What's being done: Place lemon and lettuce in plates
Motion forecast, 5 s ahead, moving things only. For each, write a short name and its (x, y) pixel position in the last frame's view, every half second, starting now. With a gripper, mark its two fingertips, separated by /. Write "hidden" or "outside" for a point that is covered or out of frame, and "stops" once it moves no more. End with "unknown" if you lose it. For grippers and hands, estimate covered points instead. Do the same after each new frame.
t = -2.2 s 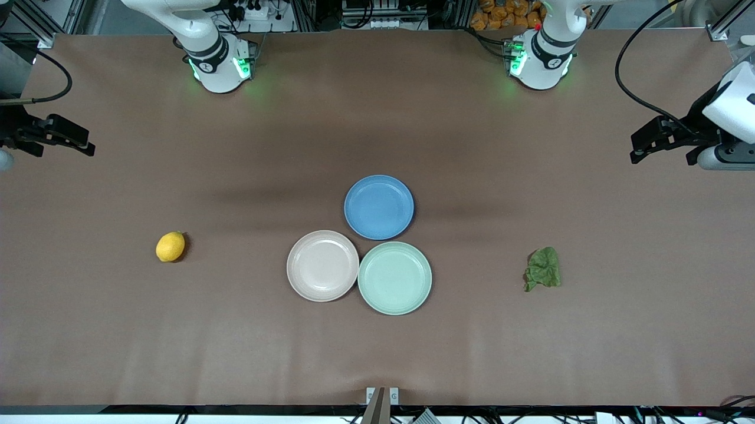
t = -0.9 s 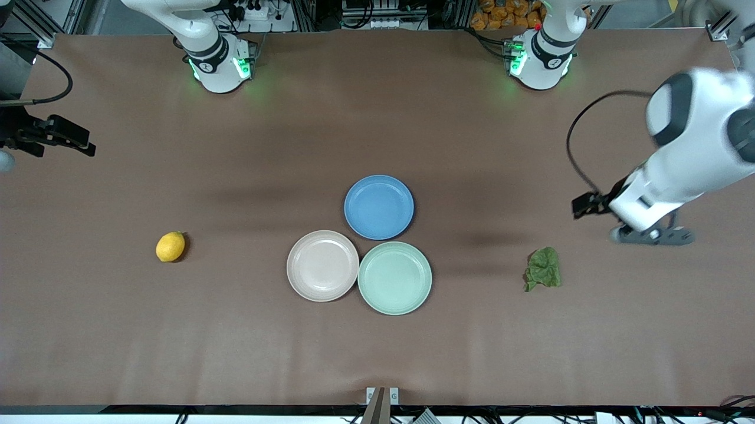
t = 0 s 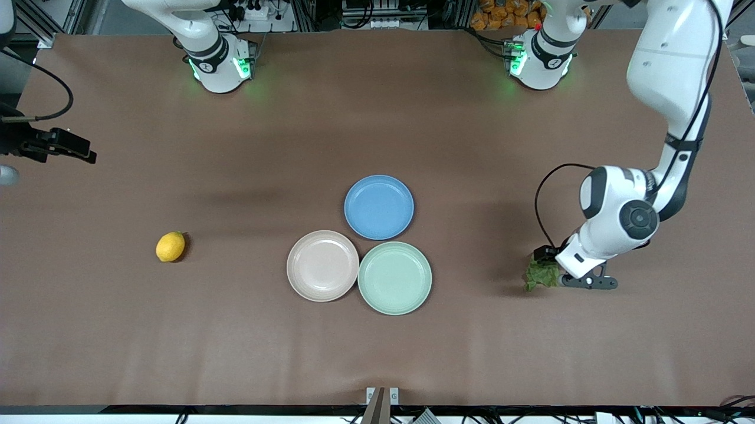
green lettuce leaf: (543, 272) (541, 272) (538, 273) (510, 279) (457, 271) (422, 272) (412, 271) (404, 270) (393, 270) stops
robot's left gripper: (539, 261)/(571, 263) (538, 270)/(556, 270) (542, 273)/(543, 273) (513, 276)/(514, 276) (456, 264)/(457, 264) (421, 268)/(422, 268) (400, 259)/(401, 259) (393, 272)/(411, 269) (418, 291)/(451, 284) (484, 287)/(524, 282) (561, 261)/(608, 260)
robot's right gripper: (49, 158)/(94, 159) (69, 183)/(111, 184) (91, 205)/(130, 206) (113, 221)/(149, 222) (131, 235)/(165, 236) (147, 246)/(179, 248) (148, 248)/(178, 249) (150, 250)/(180, 250) (155, 251)/(185, 251) (159, 252)/(187, 252) (165, 254)/(185, 254)

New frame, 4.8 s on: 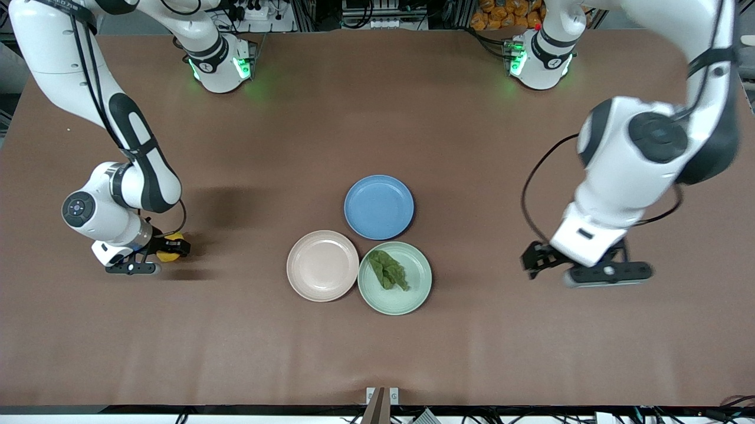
yellow lemon: (171, 246) (168, 250) (175, 254) (193, 256) (235, 256) (275, 256) (295, 263) (304, 268) (308, 270) stops
robot's left gripper: (531, 276)/(575, 273) (585, 235)/(633, 234) (598, 176)/(646, 175) (597, 166)/(644, 165) (609, 168)/(658, 166) (622, 172)/(670, 169) (621, 173)/(670, 170) (622, 174)/(671, 171) (615, 177)/(664, 174) (621, 178)/(670, 175) (629, 179)/(678, 175)
robot's right gripper: (164, 253)/(185, 253) (162, 256)/(182, 255) (170, 259)/(191, 257) (190, 262)/(211, 260) (236, 260)/(257, 259) (268, 262)/(289, 260) (292, 269)/(312, 267) (300, 275)/(319, 272) (302, 275)/(322, 273) (297, 275)/(326, 272) (296, 278)/(325, 274)

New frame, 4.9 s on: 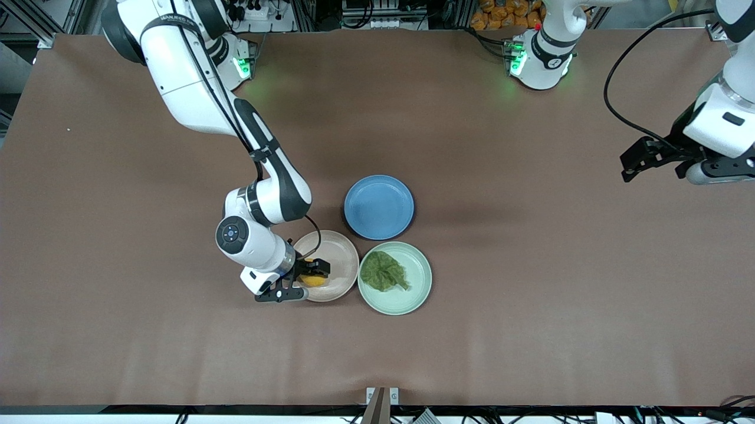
robot's right gripper: (296, 277)/(326, 274) (293, 276)/(323, 273) (272, 275)/(303, 273) (249, 280)/(280, 276) (192, 274)/(224, 267) (145, 270)/(180, 263) (111, 254)/(149, 247) (79, 211)/(121, 204) (69, 178)/(115, 172) (57, 159)/(104, 154) (43, 151)/(91, 147)

